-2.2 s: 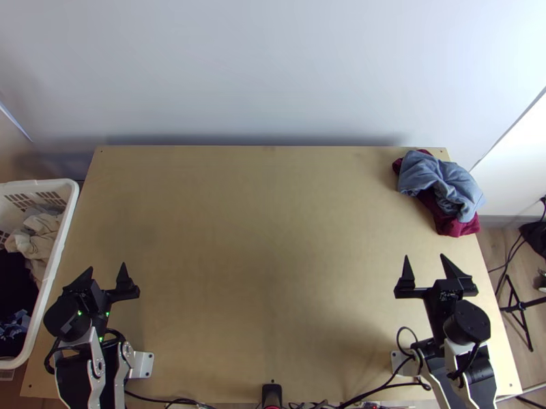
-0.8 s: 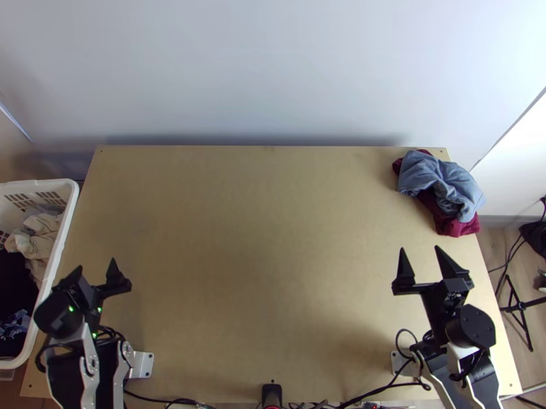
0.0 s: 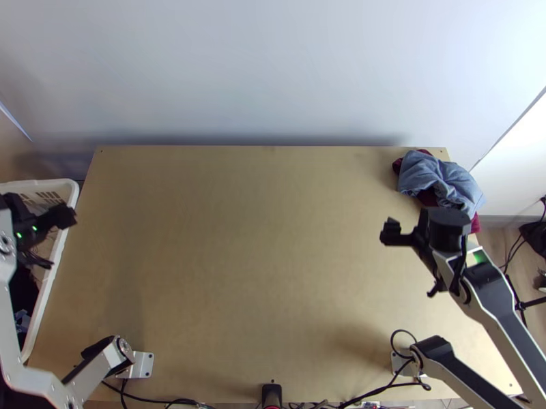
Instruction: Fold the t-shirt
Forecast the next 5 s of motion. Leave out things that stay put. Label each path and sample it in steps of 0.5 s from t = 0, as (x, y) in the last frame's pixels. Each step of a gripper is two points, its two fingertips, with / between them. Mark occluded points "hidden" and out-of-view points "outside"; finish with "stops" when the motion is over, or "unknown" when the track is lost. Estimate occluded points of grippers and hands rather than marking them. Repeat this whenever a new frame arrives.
black t-shirt with chess print: (10, 302) (10, 302) (10, 302) (10, 302) (10, 302) (10, 304) (10, 304) (9, 303) (8, 286) (17, 238) (65, 215)
robot's left gripper: (35, 233)/(69, 216) outside/(27, 220) outside/(16, 239) outside/(21, 244) (7, 272)/(27, 256) (2, 282)/(17, 269) outside/(18, 272) (4, 285)/(6, 283) outside outside (43, 132)/(43, 132)
robot's right gripper: (386, 217)/(422, 217) (396, 192)/(433, 196) (395, 194)/(433, 197) (399, 192)/(437, 195) (398, 189)/(436, 191) (395, 197)/(433, 199) (393, 201)/(430, 202) (393, 204)/(430, 205) (391, 201)/(429, 200) (389, 196)/(429, 191) (393, 200)/(433, 194)

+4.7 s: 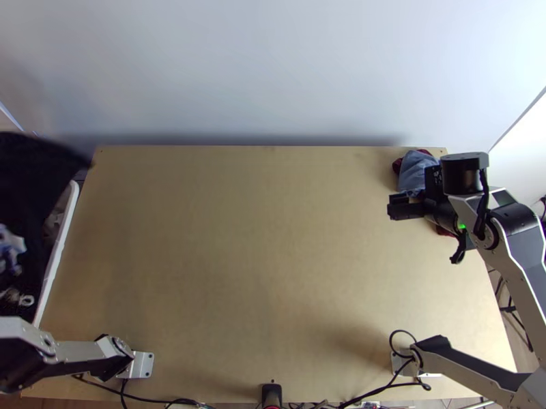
black t-shirt with chess print: (24, 213) (92, 216) (154, 229) (194, 249) (214, 258) stops
robot's left gripper: outside (106, 139)/(106, 139) (221, 195)/(221, 195) (288, 240)/(288, 240) (287, 234)/(301, 262) (208, 206)/(231, 227) (142, 207)/(168, 214) (128, 213)/(153, 216) (132, 210)/(153, 212) (144, 211)/(152, 211) (160, 193)/(160, 193)
robot's right gripper: (391, 198)/(431, 193) (394, 201)/(434, 195) (397, 200)/(437, 193) (399, 200)/(440, 194) (399, 205)/(439, 199) (390, 208)/(430, 200) (385, 206)/(424, 198) (383, 209)/(421, 200) (383, 214)/(420, 205) stops

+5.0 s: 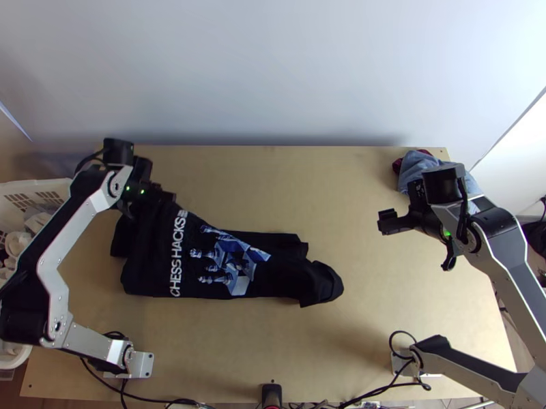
black t-shirt with chess print: (217, 257) (235, 247) (258, 236) (260, 260) (260, 262) (258, 263) (258, 264) (258, 264) (258, 264) (259, 264) (263, 258)
robot's left gripper: (160, 193)/(160, 193) (198, 148)/(198, 148) (274, 155)/(274, 155) (271, 204)/(271, 204) (252, 210)/(252, 210) (235, 204)/(241, 210) (207, 192)/(228, 210) (191, 195)/(213, 213) (188, 198)/(209, 216) (187, 200)/(208, 218) (176, 205)/(198, 222)
robot's right gripper: (382, 214)/(419, 205) (384, 212)/(422, 203) (387, 209)/(426, 201) (389, 209)/(427, 201) (376, 218)/(413, 205) (347, 234)/(378, 217) (308, 271)/(330, 251) (288, 279)/(307, 262) (287, 274)/(302, 262) (293, 258)/(294, 258) (306, 226)/(306, 226)

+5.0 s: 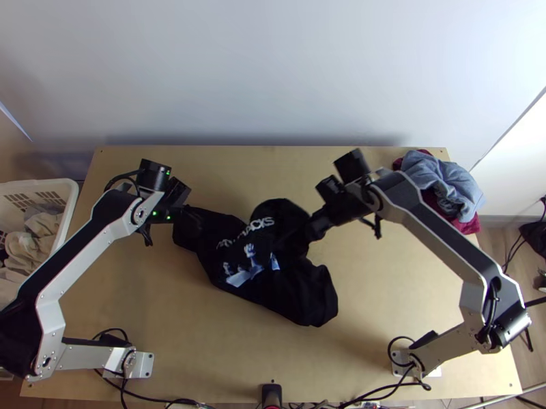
black t-shirt with chess print: (263, 258) (266, 251) (268, 251) (268, 251) (268, 251) (268, 251) (268, 251) (268, 243) (255, 215) (242, 187) (224, 173)
robot's left gripper: (176, 205)/(198, 222) (169, 212)/(189, 226) (180, 227)/(180, 227) (175, 225)/(175, 225) (171, 221)/(172, 221) (172, 227)/(182, 232) (179, 234)/(182, 235) (180, 224)/(180, 224) (158, 180)/(158, 180) (96, 115)/(96, 115) outside
robot's right gripper: (306, 226)/(306, 226) (318, 204)/(319, 204) (322, 196)/(322, 195) (324, 193)/(324, 192) (324, 191)/(325, 191) (324, 191)/(324, 191) (324, 189)/(325, 189) (328, 181)/(328, 181) (342, 146)/(342, 146) (363, 95)/(363, 95) (401, 45)/(402, 44)

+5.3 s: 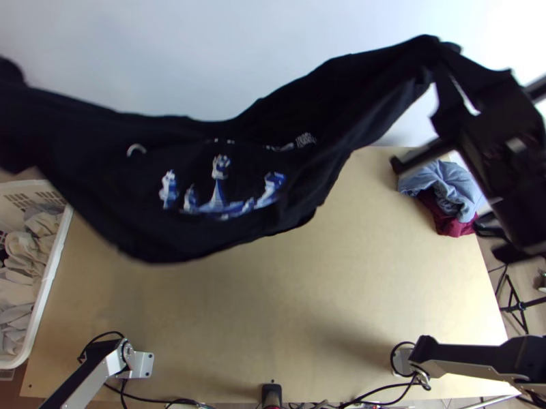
black t-shirt with chess print: (213, 164) (235, 226) (237, 248) (243, 241) (251, 235) (260, 225) (267, 218) (268, 223) stops
robot's left gripper: outside outside (37, 146)/(37, 146) (93, 139)/(93, 139) (135, 107)/(135, 107) (191, 76)/(191, 76) (209, 87)/(227, 95) (202, 121)/(228, 132) (255, 215)/(273, 241) (283, 271)/(292, 304) (298, 295)/(303, 328)
robot's right gripper: (428, 36)/(429, 35) (499, 53)/(500, 52) (396, 142)/(397, 141) (388, 154)/(389, 153) (391, 159)/(391, 158) (397, 153)/(398, 153) (401, 149)/(402, 149) (402, 151)/(402, 151) (395, 157)/(396, 157) (396, 162)/(396, 161) (400, 163)/(400, 162)

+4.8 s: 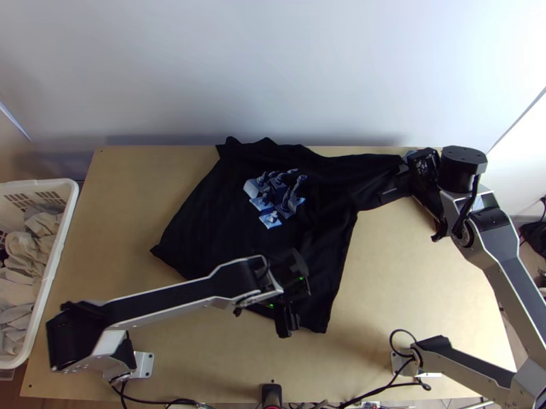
black t-shirt with chess print: (269, 227) (269, 227) (269, 227) (270, 223) (274, 207) (273, 185) (262, 167) (252, 149) (273, 179) (277, 198) (282, 209)
robot's left gripper: (292, 289)/(298, 322) (305, 303)/(309, 336) (310, 314)/(312, 333) (309, 322)/(309, 322) (291, 259)/(291, 259) (218, 176)/(218, 176) (127, 125)/(127, 125) (31, 102)/(31, 102) outside outside outside
robot's right gripper: (398, 162)/(398, 162) (401, 163)/(401, 163) (402, 163)/(402, 163) (402, 162)/(403, 162) (405, 147)/(406, 146) (417, 118)/(418, 118) (445, 80)/(446, 80) (511, 43)/(512, 43) outside outside outside

